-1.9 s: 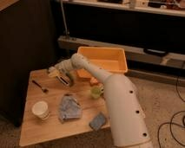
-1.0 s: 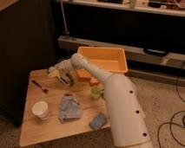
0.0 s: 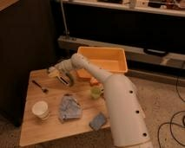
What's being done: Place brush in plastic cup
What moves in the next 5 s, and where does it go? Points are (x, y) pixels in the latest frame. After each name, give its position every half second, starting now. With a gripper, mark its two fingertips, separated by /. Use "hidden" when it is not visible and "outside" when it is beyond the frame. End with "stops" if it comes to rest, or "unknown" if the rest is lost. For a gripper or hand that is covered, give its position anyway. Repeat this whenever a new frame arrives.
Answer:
white and black dish brush: (58, 76) (58, 76) (58, 76) (58, 76) (58, 76) (58, 75) (57, 76) (56, 73) (58, 68) (63, 65) (72, 66)
robot's right gripper: (47, 75)/(53, 65) (51, 74)/(58, 65) (49, 73)/(56, 64) (48, 78)/(54, 69) (52, 79)/(58, 71) (53, 79)/(58, 73) (55, 76)/(56, 76) (55, 71)/(56, 70) (55, 65)/(55, 64) (64, 64)/(64, 64) (73, 65)/(73, 64)

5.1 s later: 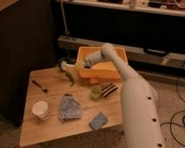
white and black dish brush: (74, 66) (85, 69) (92, 71) (104, 76) (104, 76) (106, 79) (114, 85) (112, 88) (111, 89) (109, 91) (107, 94)
robot's right gripper: (75, 65)/(75, 64) (84, 68)/(85, 67) (94, 70)/(94, 70) (103, 74)/(103, 74) (103, 74)/(103, 74) (108, 79)/(109, 79) (114, 84)/(114, 84) (111, 86)/(112, 86) (111, 88)/(111, 87) (109, 90)/(110, 89) (108, 92)/(108, 91)

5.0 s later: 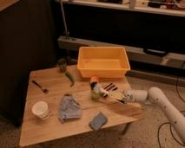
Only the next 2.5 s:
white and black dish brush: (107, 94) (108, 95) (108, 96) (108, 96) (106, 94) (109, 97)

